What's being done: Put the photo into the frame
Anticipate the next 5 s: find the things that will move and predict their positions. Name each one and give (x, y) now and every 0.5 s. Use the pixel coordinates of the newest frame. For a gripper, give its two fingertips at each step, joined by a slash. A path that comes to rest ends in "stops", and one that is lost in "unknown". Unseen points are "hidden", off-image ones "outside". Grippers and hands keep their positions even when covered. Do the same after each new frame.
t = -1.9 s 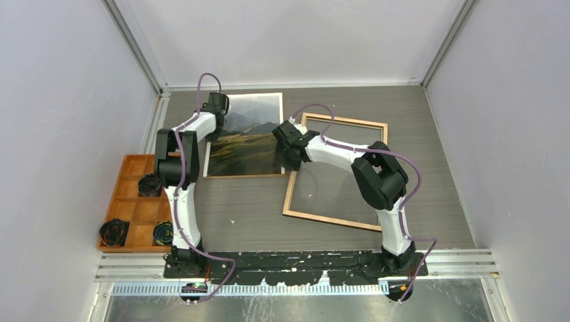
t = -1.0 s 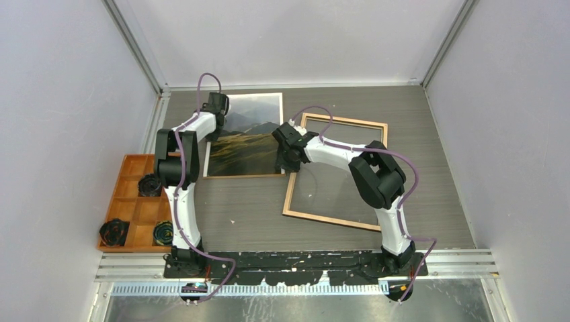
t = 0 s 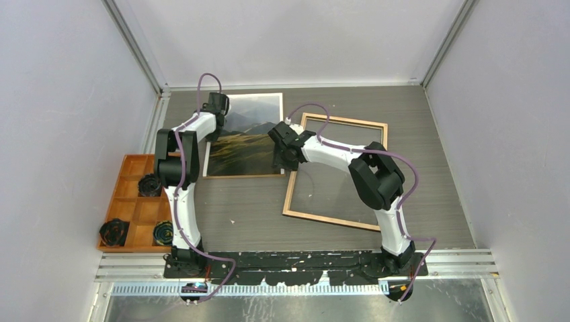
landscape photo: (245, 134) (245, 134) (245, 134) (243, 132) (241, 129) (242, 124) (240, 119) (241, 117) (242, 121) (245, 124) (262, 117)
robot's left gripper: (195, 133)/(206, 139) (195, 133)/(206, 139) (196, 133)/(206, 139) (196, 133)/(206, 139) (196, 134)/(206, 139) (197, 134)/(206, 139) (197, 134)/(206, 139) (198, 134)/(206, 139) (198, 134)/(206, 139) (196, 133)/(207, 140) (182, 131)/(205, 140)
robot's right gripper: (275, 167)/(286, 169) (275, 168)/(285, 170) (275, 168)/(285, 170) (265, 165)/(274, 169) (257, 152)/(270, 163) (257, 137)/(268, 150) (252, 128)/(261, 141) (244, 109)/(248, 121) (254, 128)/(265, 138) (265, 139)/(269, 142) (275, 136)/(275, 136)

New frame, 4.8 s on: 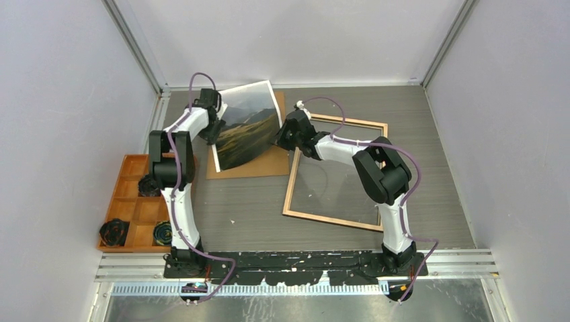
landscape photo: (248, 125) (284, 103) (330, 137) (344, 163) (331, 176) (335, 178) (342, 173) stops
robot's left gripper: (191, 134)/(207, 142) (180, 127)/(204, 134) (188, 134)/(212, 142) (190, 138)/(213, 145) stops
robot's right gripper: (272, 141)/(272, 141) (305, 116)/(305, 116) (360, 154)/(360, 154) (321, 191)/(321, 191) (309, 206)/(309, 206) (324, 199)/(324, 199) (324, 194)/(324, 194) (324, 188)/(324, 188) (328, 188)/(328, 188) (329, 190)/(329, 190) (330, 193)/(330, 193)

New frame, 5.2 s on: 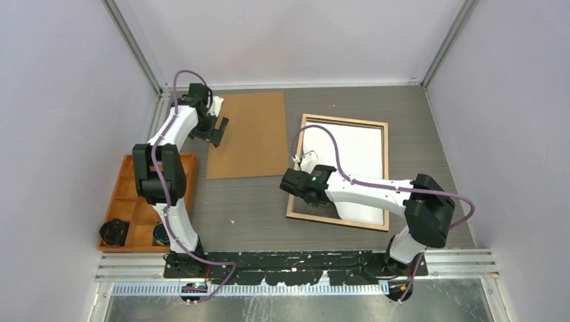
brown backing board: (248, 134) (248, 134) (248, 134) (248, 134) (248, 134) (249, 134) (249, 134) (245, 135) (250, 130) (261, 135) (265, 139)
robot's left gripper: (194, 138)/(216, 145) (194, 138)/(216, 145) (194, 138)/(216, 145) (191, 131)/(214, 139) (175, 133)/(195, 139) (189, 139)/(207, 144) (194, 140)/(211, 145) (192, 140)/(208, 145) (211, 145)/(226, 151) (215, 146)/(231, 152) (218, 149)/(234, 156)
robot's right gripper: (333, 194)/(333, 194) (320, 203)/(341, 192) (306, 212)/(330, 199) (289, 182)/(313, 178) (266, 138)/(288, 141) (269, 135)/(290, 141) (270, 130)/(287, 140) (268, 126)/(279, 141) (240, 139)/(248, 149) (263, 140)/(272, 147) (273, 153)/(278, 156)

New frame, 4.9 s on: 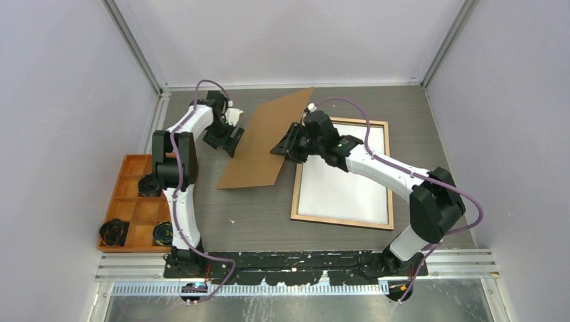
brown backing board: (265, 139) (264, 136) (259, 131) (254, 125) (242, 143) (248, 138) (257, 157) (248, 168) (243, 162) (244, 149) (259, 138)
robot's left gripper: (218, 149)/(233, 156) (225, 138)/(242, 149) (227, 171)/(232, 203) (231, 159)/(235, 182) (233, 153)/(233, 154) (236, 148)/(236, 149) (232, 162)/(232, 163) (230, 169)/(230, 170) (231, 155)/(231, 170) (233, 100)/(244, 130) (225, 74)/(246, 107)
robot's right gripper: (272, 152)/(278, 156) (275, 152)/(276, 152) (269, 148)/(270, 149) (264, 143)/(264, 144) (258, 140)/(263, 148) (285, 146)/(303, 146) (307, 174)/(316, 145) (282, 189)/(287, 158) (278, 167)/(279, 165) (276, 160)/(276, 160) (283, 153)/(283, 153)

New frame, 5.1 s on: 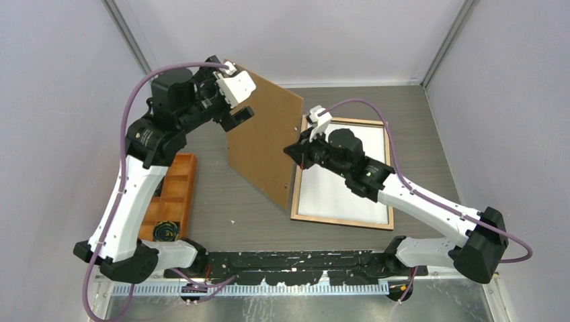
landscape photo: (344, 171) (344, 171) (344, 171) (344, 171) (343, 171) (319, 171) (295, 171) (287, 173) stops
brown backing board: (263, 136) (312, 113) (345, 113) (376, 114) (402, 116) (386, 120) (370, 124) (339, 123) (305, 126) (290, 150) (287, 166)
wooden picture frame: (344, 172) (344, 172) (344, 172) (344, 172) (343, 172) (319, 171) (295, 171) (287, 173) stops
robot's left gripper: (224, 74)/(245, 105) (216, 81)/(241, 101) (257, 127)/(278, 137) (289, 151)/(302, 156) (296, 157)/(305, 160) (293, 155)/(298, 157) (258, 149)/(261, 150) (242, 161)/(245, 160) (214, 140)/(225, 138) (214, 148)/(223, 148) (223, 156)/(231, 157)
robot's right gripper: (287, 147)/(287, 147) (324, 131)/(324, 131) (388, 127)/(388, 127) (406, 142)/(406, 142) (405, 143)/(405, 143) (400, 145)/(400, 145) (382, 145)/(382, 145) (350, 140)/(350, 140) (333, 124)/(333, 124) (325, 143)/(325, 143) (322, 154)/(322, 154)

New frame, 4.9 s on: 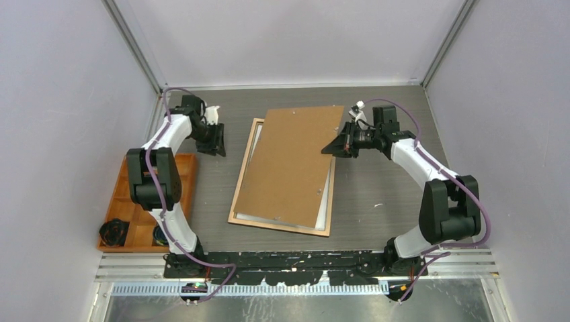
robot's left gripper: (217, 155)/(225, 155) (226, 160)/(233, 160) (230, 163)/(236, 164) (234, 166)/(239, 167) (236, 167)/(240, 168) (237, 168)/(240, 168) (237, 168)/(240, 169) (237, 168)/(240, 169) stops
robot's right gripper: (323, 152)/(323, 152) (320, 156)/(320, 156) (319, 156)/(319, 156) (319, 154)/(319, 154) (318, 153)/(318, 153) (318, 152)/(318, 152) (317, 149)/(317, 149) (316, 151)/(316, 152) (310, 149)/(327, 159) (314, 147)/(337, 149) (307, 143)/(328, 149)

